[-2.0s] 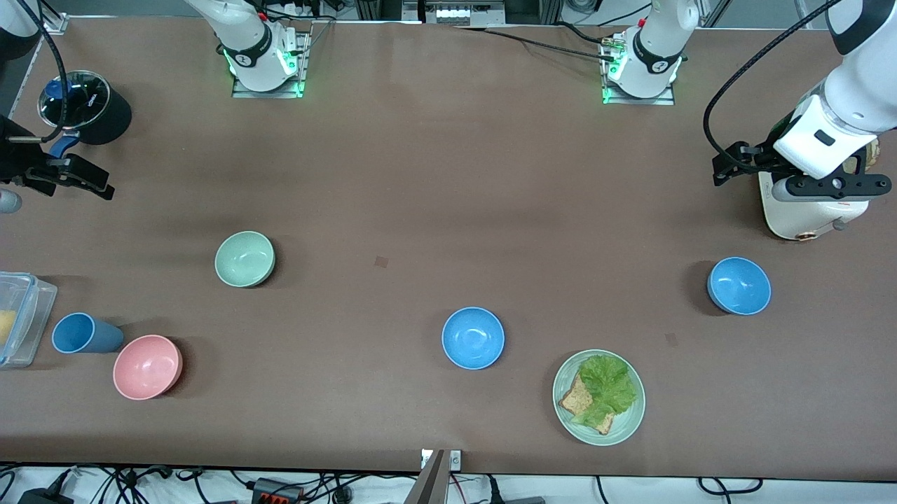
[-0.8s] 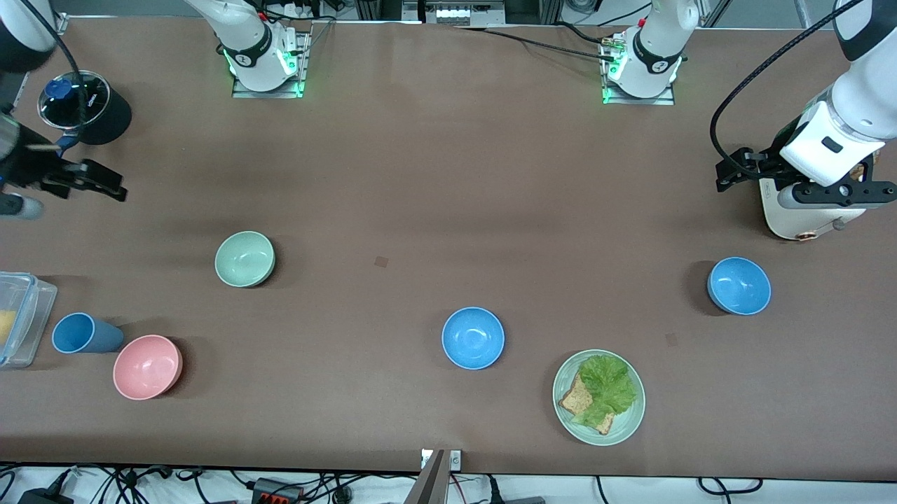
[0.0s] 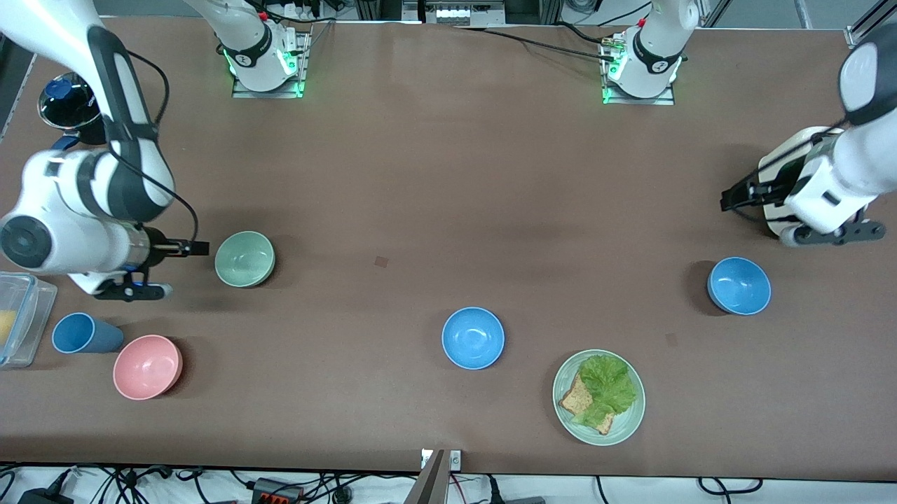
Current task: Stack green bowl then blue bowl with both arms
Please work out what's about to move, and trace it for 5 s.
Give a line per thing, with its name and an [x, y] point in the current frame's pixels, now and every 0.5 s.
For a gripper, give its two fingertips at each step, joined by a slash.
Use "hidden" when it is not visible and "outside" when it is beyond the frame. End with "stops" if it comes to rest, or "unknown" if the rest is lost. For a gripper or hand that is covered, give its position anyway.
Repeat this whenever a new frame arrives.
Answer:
green bowl: [244, 259] [244, 259] [244, 259] [299, 245] [366, 227] [420, 218] [449, 223] stops
blue bowl: [739, 286] [739, 286] [739, 286] [739, 286] [739, 286] [739, 286] [738, 285] [733, 274] [719, 261] [626, 244] [533, 227]
robot's left gripper: [723, 207]/[771, 203] [743, 244]/[788, 239] [759, 286]/[802, 286] [750, 283]/[791, 290] [750, 276]/[790, 282] [746, 276]/[782, 281] [750, 280]/[764, 282] [755, 283]/[758, 284] [742, 271]/[744, 272] [692, 247]/[694, 248] [571, 230]/[573, 231]
robot's right gripper: [164, 248]/[204, 249] [189, 261]/[226, 262] [213, 259]/[232, 260] [237, 259]/[239, 259] [318, 239]/[320, 238] [399, 217]/[401, 217] [422, 224]/[423, 224] [419, 229]/[437, 230] [322, 247]/[366, 253] [193, 264]/[240, 273] [132, 258]/[178, 270]

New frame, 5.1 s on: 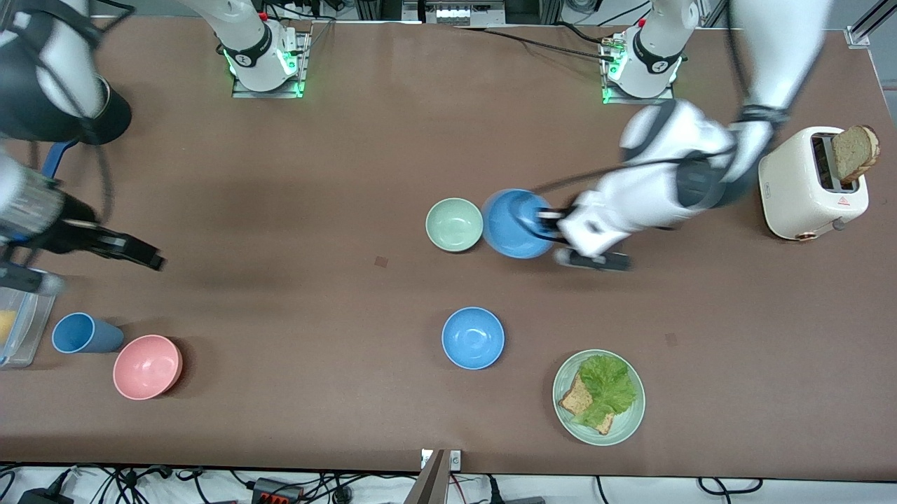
blue bowl: [519, 224] [465, 213] [457, 211] [457, 215] [453, 217] stops
robot's left gripper: [546, 228]/[548, 229] [489, 219]/[492, 220] [481, 219]/[483, 219] [483, 224]/[485, 225] [478, 226]/[480, 226] [479, 229]/[481, 229] [477, 229]/[483, 231] [483, 239]/[498, 242] [516, 250]/[542, 254] [554, 261]/[597, 272] [607, 266]/[650, 281]
robot's right gripper: [117, 254]/[162, 266] [45, 238]/[98, 242] [42, 221]/[97, 225] [56, 197]/[109, 201] [58, 187]/[114, 190] [57, 181]/[111, 185] stops

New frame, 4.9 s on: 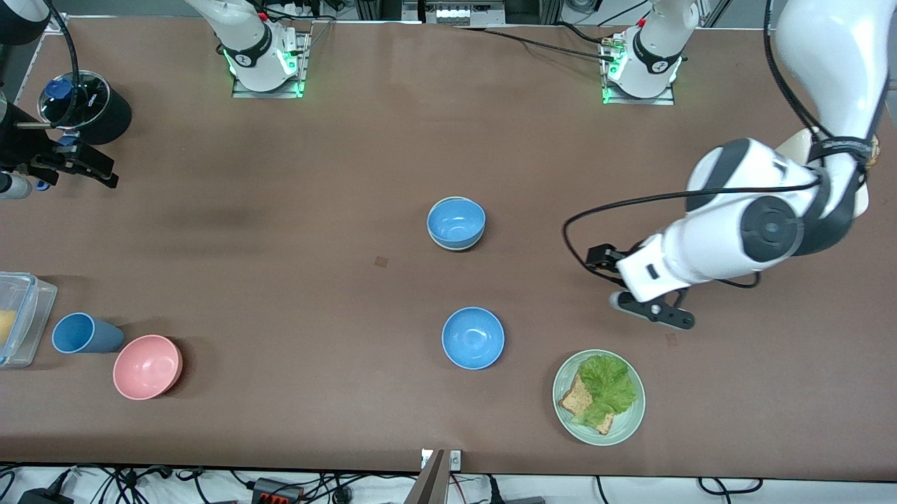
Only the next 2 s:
robot's left gripper: [593, 266]/[636, 280] [673, 247]/[722, 261] [743, 195]/[799, 202] [730, 187]/[785, 190] [727, 186]/[781, 188]

